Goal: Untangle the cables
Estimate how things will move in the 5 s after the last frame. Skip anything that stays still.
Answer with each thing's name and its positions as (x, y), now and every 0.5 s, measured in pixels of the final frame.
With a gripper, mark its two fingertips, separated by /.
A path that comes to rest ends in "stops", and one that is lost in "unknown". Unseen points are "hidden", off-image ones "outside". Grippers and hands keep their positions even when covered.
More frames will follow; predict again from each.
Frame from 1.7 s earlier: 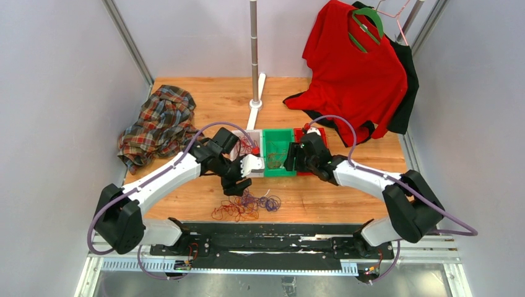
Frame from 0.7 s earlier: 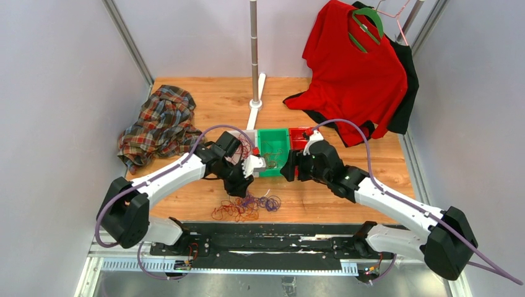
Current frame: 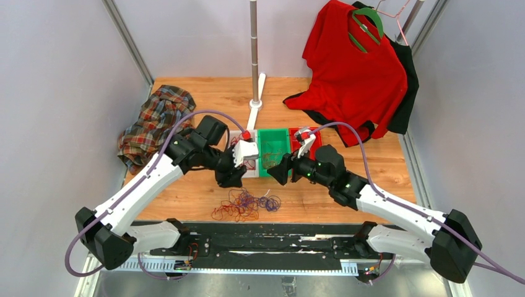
purple cable: (258, 200) (259, 201) (260, 201) (258, 199) (258, 198) (258, 194) (253, 168) (251, 146) (222, 118) (204, 121) (218, 107)
purple cable: (267, 203) (267, 203) (267, 203) (267, 203) (266, 203) (265, 202) (254, 200) (251, 195) (252, 181) (253, 180) (256, 188)
orange cable: (241, 211) (241, 211) (241, 211) (241, 211) (243, 209) (246, 204) (244, 199) (246, 197) (248, 196) stops
robot's left gripper: (241, 175)/(243, 185) (240, 184)/(248, 193) (244, 193)/(246, 195) (244, 185)/(244, 185) (251, 169)/(251, 169) (255, 145)/(255, 145) (256, 123)/(256, 123) (247, 90)/(247, 90) (188, 5)/(188, 5) outside outside
robot's right gripper: (268, 170)/(280, 161) (274, 166)/(287, 158) (275, 166)/(289, 159) (274, 167)/(288, 160) (259, 174)/(271, 164) (245, 173)/(256, 160) (238, 172)/(247, 162) (241, 188)/(249, 181) (247, 200)/(255, 194) (251, 199)/(259, 194) (254, 200)/(266, 194)

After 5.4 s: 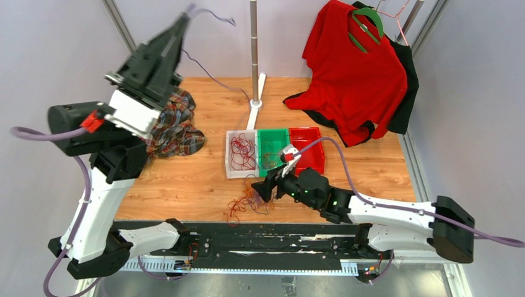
purple cable: (234, 90) (270, 106) (313, 106) (319, 115) (315, 129) (309, 146) (306, 156) stops
robot's left gripper: (192, 15)/(192, 15) (286, 77)/(286, 77) (317, 80)/(317, 80) (326, 92)/(326, 92) (323, 98)/(323, 98) (317, 128)/(317, 128) (307, 147)/(307, 147) (312, 132)/(311, 152) (288, 124)/(287, 149) (246, 176)/(244, 194) (265, 187)/(262, 201)
robot's right gripper: (252, 184)/(267, 172) (287, 154)/(305, 150) (319, 149)/(337, 152) (326, 153)/(342, 158) (330, 151)/(345, 157) (335, 153)/(350, 159) (338, 154)/(351, 160) (337, 152)/(351, 158) (330, 147)/(344, 152) (304, 157)/(316, 158) (311, 154)/(322, 155)

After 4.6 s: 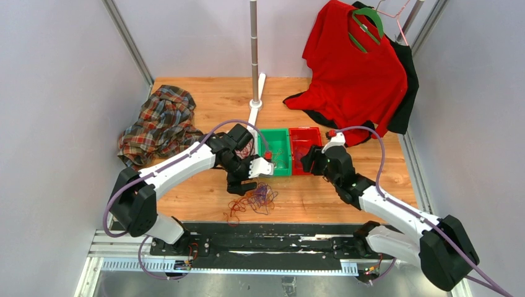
purple cable: (262, 196) (262, 196) (262, 196) (262, 196) (262, 196) (262, 196) (262, 195) (262, 193) (265, 189) (268, 181) (268, 179)
red cable: (240, 206) (240, 206) (240, 206) (240, 206) (240, 206) (240, 206) (240, 206) (241, 206) (256, 199) (274, 197) (269, 193)
robot's left gripper: (246, 178)/(244, 195) (268, 189)/(265, 201) (274, 186)/(273, 190) (271, 189)/(270, 190) (269, 176)/(269, 176) (264, 180)/(263, 191) (261, 181)/(261, 188) (263, 184)/(263, 184) (273, 159)/(273, 159) (273, 147)/(273, 147) (267, 140)/(267, 140)
robot's right gripper: (302, 158)/(314, 158) (314, 155)/(325, 156) (316, 157)/(326, 158) (317, 158)/(325, 159) (315, 157)/(323, 157) (310, 155)/(322, 156) (311, 155)/(322, 156) (311, 157)/(320, 157) (292, 157)/(304, 151) (277, 155)/(288, 144) (283, 157)/(294, 146)

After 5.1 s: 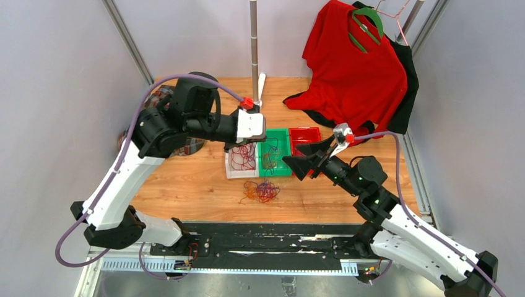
purple cable: (267, 179) (267, 173) (266, 162) (253, 131) (251, 127) (248, 123) (258, 160) (264, 192) (268, 192) stops
red cable: (267, 192) (267, 192) (267, 195) (265, 192) (265, 190) (265, 189) (265, 189) (266, 188) (269, 178) (270, 174) (271, 173)
robot's left gripper: (266, 140)/(266, 140) (263, 134)/(263, 134) (256, 112)/(256, 112) (240, 74)/(240, 74) (188, 8)/(188, 8) (220, 65)/(220, 65) (229, 82)/(230, 84) (250, 141)/(253, 163) (263, 156)/(266, 177) (271, 157)/(276, 174) (275, 170)/(275, 170)
robot's right gripper: (283, 157)/(295, 146) (271, 165)/(279, 152) (255, 165)/(262, 155) (249, 174)/(259, 164) (253, 179)/(262, 170) (261, 166)/(261, 165) (268, 161)/(268, 160) (270, 159)/(270, 158) (273, 149)/(274, 148) (280, 140)/(281, 140) (281, 141)/(282, 140)

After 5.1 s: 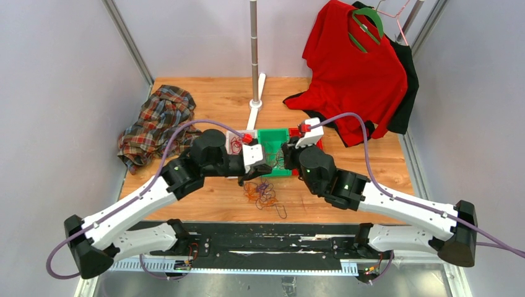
purple cable: (269, 192) (264, 188) (260, 178) (258, 158) (255, 101) (269, 95) (307, 104) (312, 125) (308, 144) (306, 152) (305, 154)
red cable: (272, 172) (270, 170) (273, 164) (279, 181) (276, 184) (263, 188) stops
orange cable: (260, 195) (260, 193) (261, 198) (262, 210) (260, 206) stops
robot's left gripper: (272, 171)/(272, 171) (263, 166)/(263, 166) (262, 145)/(262, 145) (252, 119)/(252, 119) (235, 76)/(235, 76) (268, 74)/(268, 74) (310, 85)/(310, 85) (323, 95)/(323, 95) (317, 111)/(317, 111) (310, 142)/(310, 142) (298, 136)/(303, 154)
robot's right gripper: (283, 144)/(284, 143) (276, 168)/(281, 166) (274, 174)/(277, 172) (277, 180)/(278, 179) (280, 188)/(282, 188) (280, 188)/(294, 181) (311, 173)/(330, 174) (329, 167)/(347, 172) (335, 166)/(352, 172) (329, 164)/(346, 171) (340, 156)/(358, 165)

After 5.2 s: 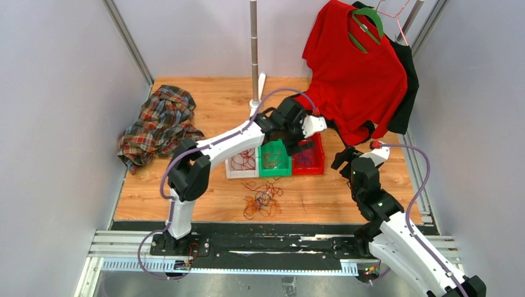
red cable: (262, 189) (262, 189) (262, 189) (262, 189) (259, 187) (253, 178) (250, 167) (254, 160) (258, 156) (253, 147) (246, 140)
robot's left gripper: (296, 131)/(301, 150) (265, 125)/(271, 146) (230, 150)/(236, 168) (228, 149)/(234, 168) (228, 142)/(235, 162) (232, 143)/(237, 164) (241, 153)/(243, 174) (243, 167)/(244, 183) (242, 162)/(242, 162) (235, 137)/(235, 137) (235, 130)/(235, 130)
robot's right gripper: (339, 153)/(357, 161) (315, 153)/(333, 156) (264, 184)/(278, 176) (258, 184)/(268, 178) (264, 183)/(266, 181) (262, 164)/(262, 163) (258, 161)/(258, 161) (259, 157)/(259, 157) (272, 152)/(273, 151) (290, 151)/(292, 151) (284, 155)/(289, 153)

